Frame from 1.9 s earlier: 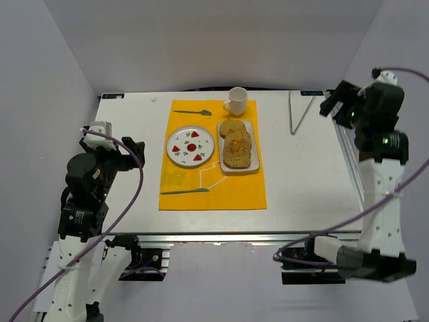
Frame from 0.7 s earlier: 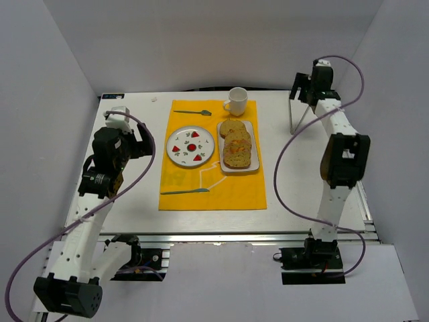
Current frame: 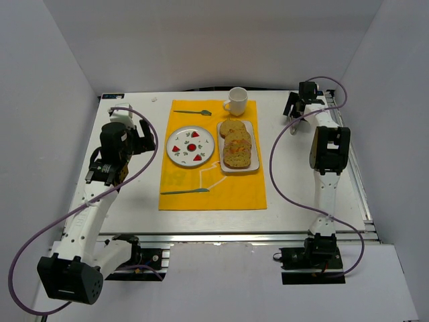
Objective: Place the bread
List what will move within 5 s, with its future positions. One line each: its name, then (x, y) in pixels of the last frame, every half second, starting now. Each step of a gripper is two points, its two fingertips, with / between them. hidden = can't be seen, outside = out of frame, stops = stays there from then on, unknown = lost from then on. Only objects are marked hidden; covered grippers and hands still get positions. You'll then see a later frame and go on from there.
metal tongs: (297, 113) (297, 113) (299, 113) (302, 102) (299, 106) (271, 140) (261, 154) (264, 166) (264, 168) (264, 170) (260, 164)
bread slice: (237, 158) (237, 158) (237, 158) (237, 158) (237, 158) (237, 158) (237, 158) (237, 158) (237, 158) (236, 157) (230, 148)
robot's left gripper: (128, 138)/(152, 135) (125, 141)/(149, 138) (122, 144)/(146, 141) (122, 139)/(146, 136) (126, 132)/(150, 132) (124, 135)/(149, 136) (124, 140)/(149, 141) (124, 140)/(149, 142) (123, 142)/(148, 144) stops
robot's right gripper: (290, 115)/(307, 119) (290, 111)/(306, 117) (293, 114)/(304, 117) (299, 105)/(310, 108) (299, 99)/(313, 101) (262, 148)/(274, 146) (256, 158)/(268, 154) (258, 173)/(270, 169) (261, 174)/(274, 170) (262, 175)/(267, 174) (264, 172)/(268, 171)

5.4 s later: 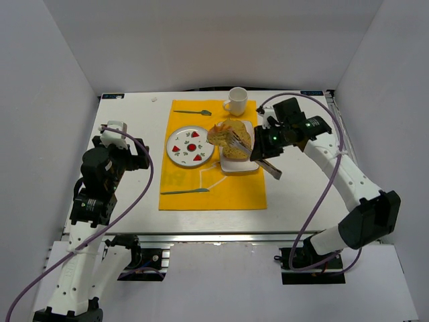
metal tongs: (254, 155) (222, 154) (216, 150) (212, 148) (236, 144) (260, 144) (265, 158) (261, 158) (262, 153) (248, 144) (228, 142)
bread slice: (221, 135) (191, 142) (186, 141) (183, 150) stops
bread slice: (237, 150) (237, 150) (237, 150) (237, 150) (237, 150) (237, 150) (236, 150) (236, 150) (235, 142) (218, 135) (198, 137)
robot's right gripper: (251, 159)/(255, 158) (218, 159)/(221, 158) (212, 154)/(217, 154) (210, 153)/(219, 152) (219, 139)/(229, 138) (256, 148)/(269, 146) (260, 162)/(273, 161) (257, 162)/(267, 161) (263, 160)/(266, 160) (248, 147)/(251, 147) (225, 146)/(227, 146)

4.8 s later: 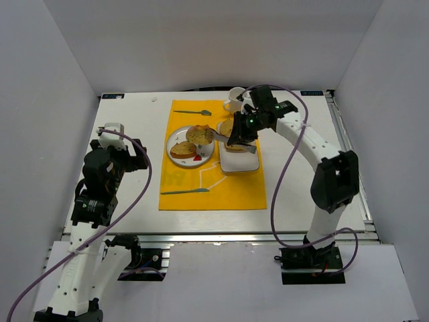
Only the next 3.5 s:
metal tongs: (231, 142) (225, 142) (223, 138) (261, 119) (296, 112) (300, 114) (301, 117) (302, 118)
robot's right gripper: (229, 144)/(231, 144) (222, 146)/(229, 147) (221, 141)/(232, 141) (249, 124)/(262, 125) (295, 114)/(309, 117) (295, 116)/(311, 120) (296, 115)/(314, 120) (295, 119)/(316, 125)

